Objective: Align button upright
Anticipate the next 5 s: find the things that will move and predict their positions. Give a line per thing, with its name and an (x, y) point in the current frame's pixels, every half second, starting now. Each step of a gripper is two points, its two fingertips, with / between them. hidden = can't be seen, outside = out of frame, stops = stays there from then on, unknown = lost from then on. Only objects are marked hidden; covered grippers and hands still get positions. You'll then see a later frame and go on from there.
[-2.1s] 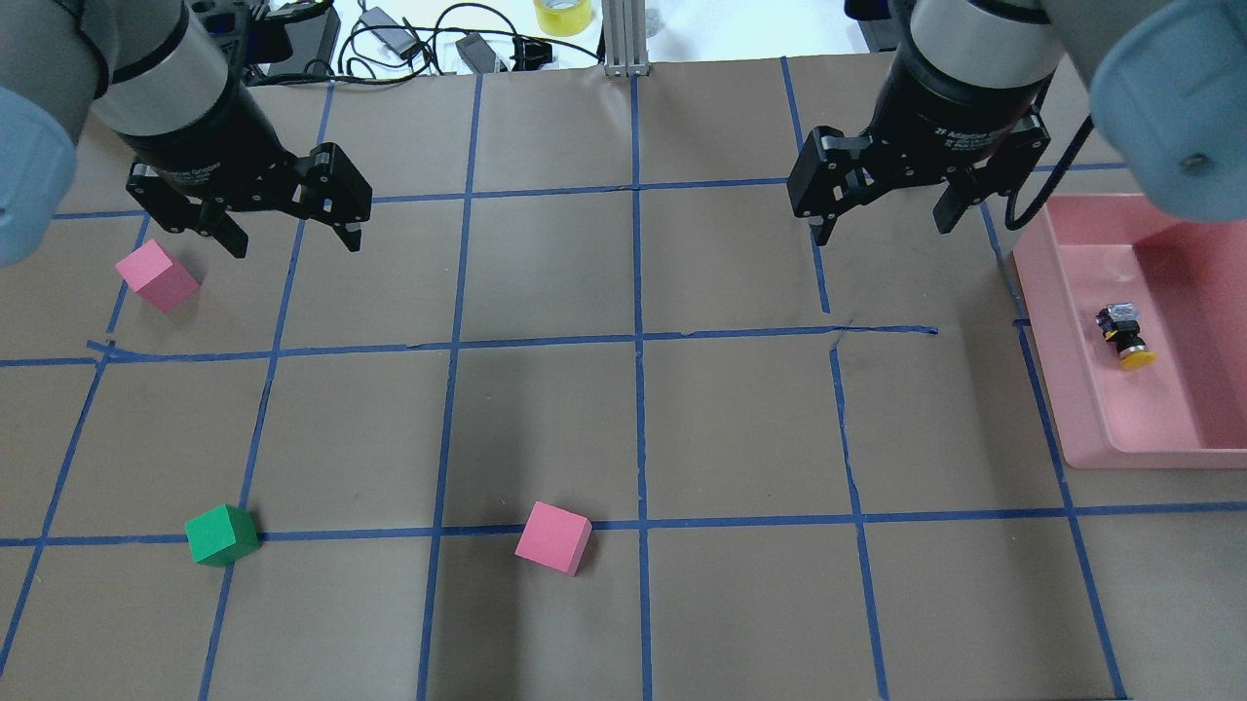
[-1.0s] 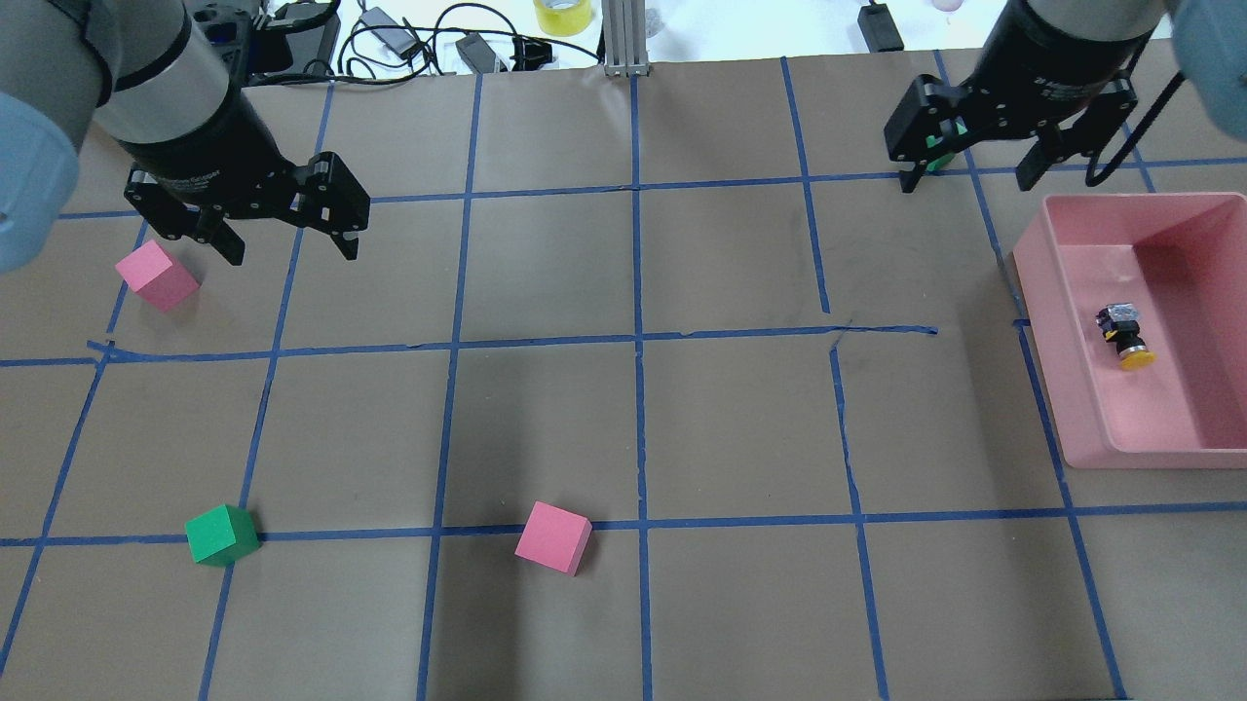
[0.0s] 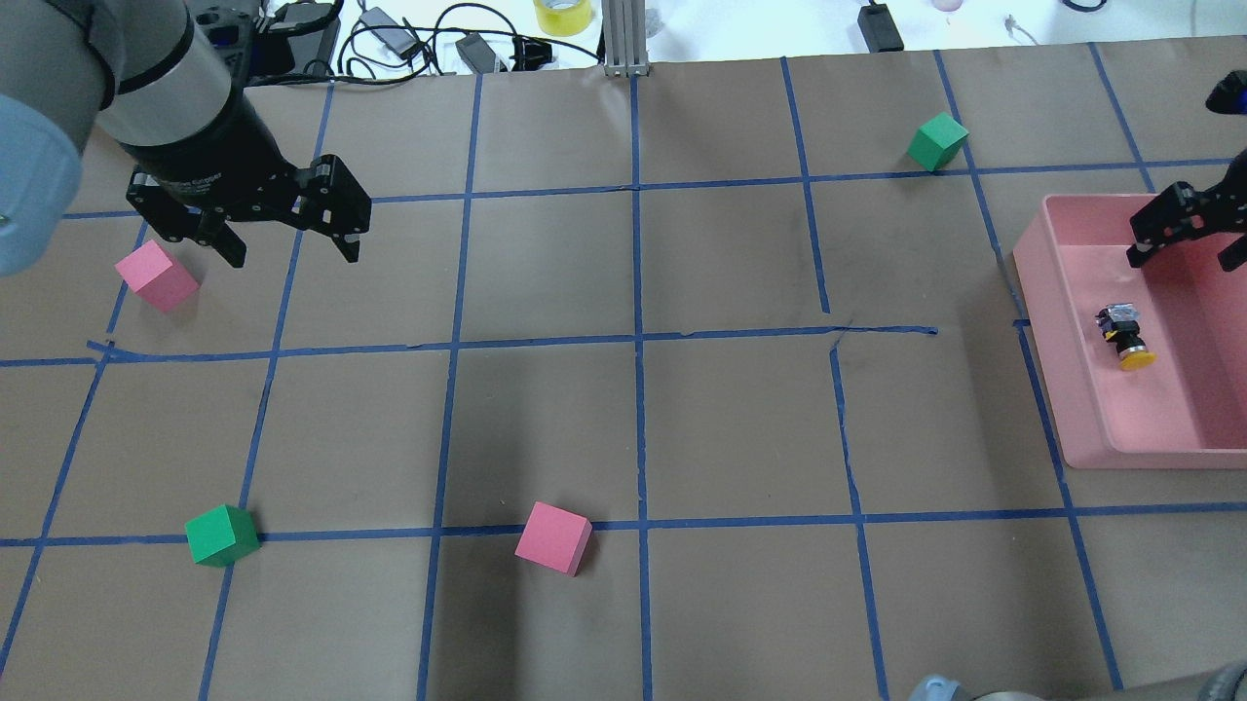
robot's right gripper: (1135, 254)/(1222, 258) (1130, 305)/(1209, 305) (1130, 308)/(1210, 309) (1123, 314)/(1201, 315) (1116, 314)/(1192, 315) (1115, 317)/(1188, 311) (1116, 316)/(1186, 305) (1112, 316)/(1180, 304) (1091, 314)/(1157, 304) (1090, 316)/(1155, 306) (1086, 323)/(1151, 314)

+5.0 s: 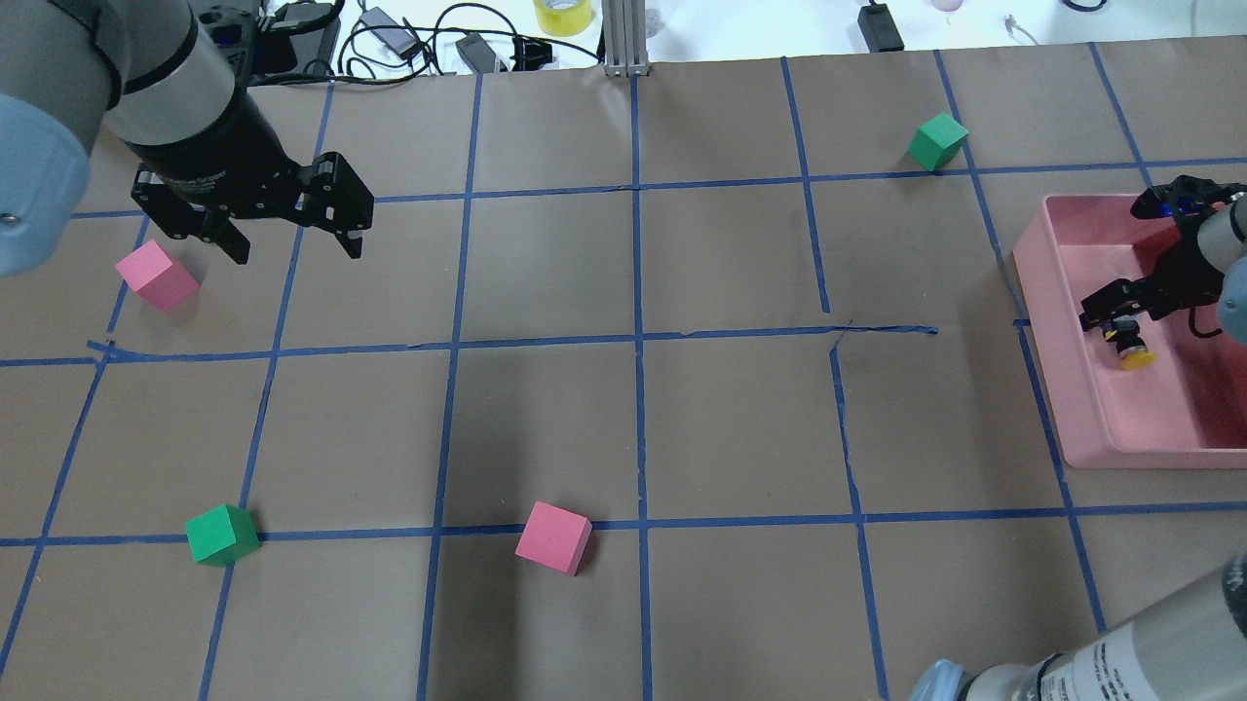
yellow-capped black push button: (1124, 335) (1126, 335) (1136, 335) (1162, 305) (1139, 268) (1050, 220) (785, 241) (696, 288) (623, 335) stops
robot's right gripper: (1087, 322)/(1152, 313) (1089, 330)/(1141, 323) (1105, 332)/(1135, 328) (1114, 323)/(1144, 318) (1150, 248)/(1184, 242) (1018, 203)/(1054, 198) (772, 229)/(807, 229) (640, 281)/(672, 281) (610, 324)/(641, 323) (608, 331)/(637, 331) (608, 337)/(641, 335)

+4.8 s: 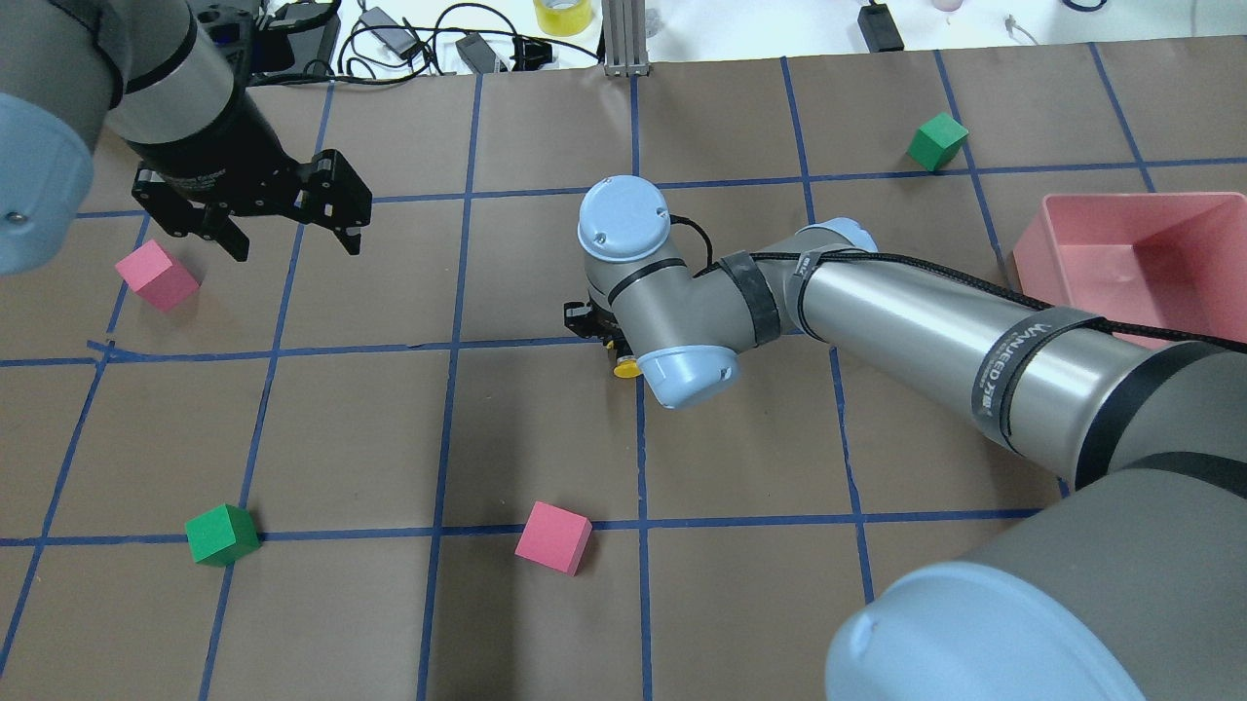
robot's left gripper: (248, 252)/(352, 245) (246, 256)/(350, 249) (193, 250)/(304, 252) (243, 265)/(346, 260) (363, 273)/(452, 262) (488, 310)/(563, 299) (547, 333)/(617, 322) (576, 347)/(643, 338) (592, 361)/(654, 355) (608, 361)/(642, 357) (623, 345)/(647, 339)
robot's right gripper: (609, 337)/(639, 335) (594, 314)/(654, 309) (665, 247)/(750, 237) (803, 244)/(909, 228) (829, 210)/(940, 195) (867, 196)/(978, 181) (880, 195)/(992, 179) stops

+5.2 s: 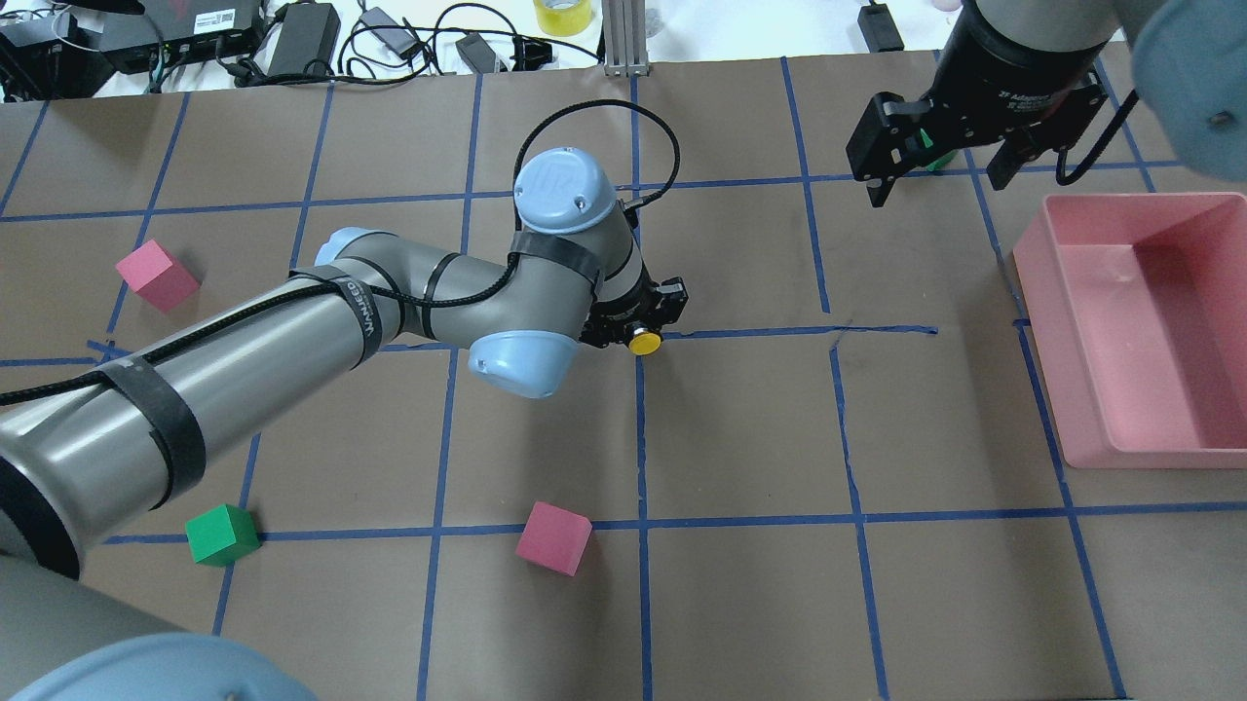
robot's left gripper: (631, 342)/(654, 332) (656, 338)/(673, 318) (669, 348)/(678, 325) (648, 349)/(653, 326) (653, 349)/(657, 326) (657, 354)/(662, 331) (656, 352)/(660, 329) (630, 353)/(638, 303) (606, 331)/(615, 268) (524, 286)/(541, 219) (360, 246)/(421, 197)
robot's right gripper: (877, 197)/(988, 182) (875, 198)/(986, 183) (874, 201)/(985, 187) (864, 200)/(973, 187) (860, 199)/(969, 187) stops

